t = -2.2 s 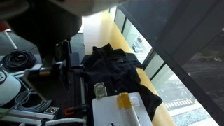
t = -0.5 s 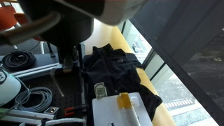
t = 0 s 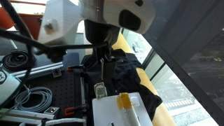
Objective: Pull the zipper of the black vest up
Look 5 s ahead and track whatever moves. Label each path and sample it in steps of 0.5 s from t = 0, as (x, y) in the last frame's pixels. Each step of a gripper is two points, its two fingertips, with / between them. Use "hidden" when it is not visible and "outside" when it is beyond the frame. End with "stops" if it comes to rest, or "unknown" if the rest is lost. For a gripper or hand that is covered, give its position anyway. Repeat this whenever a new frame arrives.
gripper: (104, 78)/(97, 57) (119, 74)/(111, 59) (124, 78)/(118, 65) (121, 83)/(116, 71) (118, 91)/(115, 78) (120, 93)/(117, 80) (120, 91)/(116, 79) (117, 90)/(114, 78) (116, 93)/(113, 82) stops

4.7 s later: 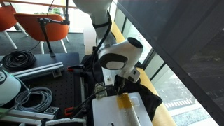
gripper: (116, 94)/(113, 82) (117, 94)/(113, 83) (117, 93)/(115, 88) (117, 93)/(116, 89) (118, 92)/(116, 89) (118, 90)/(116, 87) (115, 80)/(113, 77) (115, 78)/(113, 75) (119, 81)/(115, 74) (119, 86)/(114, 76) (118, 90)/(113, 80)

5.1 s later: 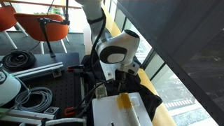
zipper pull: (116, 91) (116, 91) (117, 92) (118, 91) (118, 89) (117, 85) (116, 79) (114, 69) (114, 59) (113, 51) (113, 48)
gripper: (117, 91)/(113, 80) (117, 92)/(112, 82) (118, 91)/(115, 85) (117, 87)/(117, 86) (117, 86)/(117, 86) (117, 82)/(116, 81) (115, 77)/(115, 77) (114, 69)/(113, 68) (114, 59)/(113, 59) (114, 53)/(114, 52) (113, 49)/(113, 49)

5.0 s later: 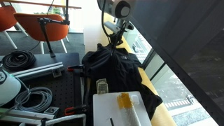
zipper pull: (113, 48) (112, 45) (111, 43) (110, 42) (110, 43) (111, 47) (111, 48) (111, 48) (111, 48) hidden hidden
gripper: (113, 49)/(113, 49) (112, 46)/(112, 46) (111, 44)/(111, 44) (111, 42)/(110, 41) (111, 41)/(111, 41) (114, 39)/(110, 36) (122, 40)/(115, 34) (124, 47)/(118, 40) (118, 60)/(112, 51) (114, 64)/(108, 53) (114, 64)/(108, 53)

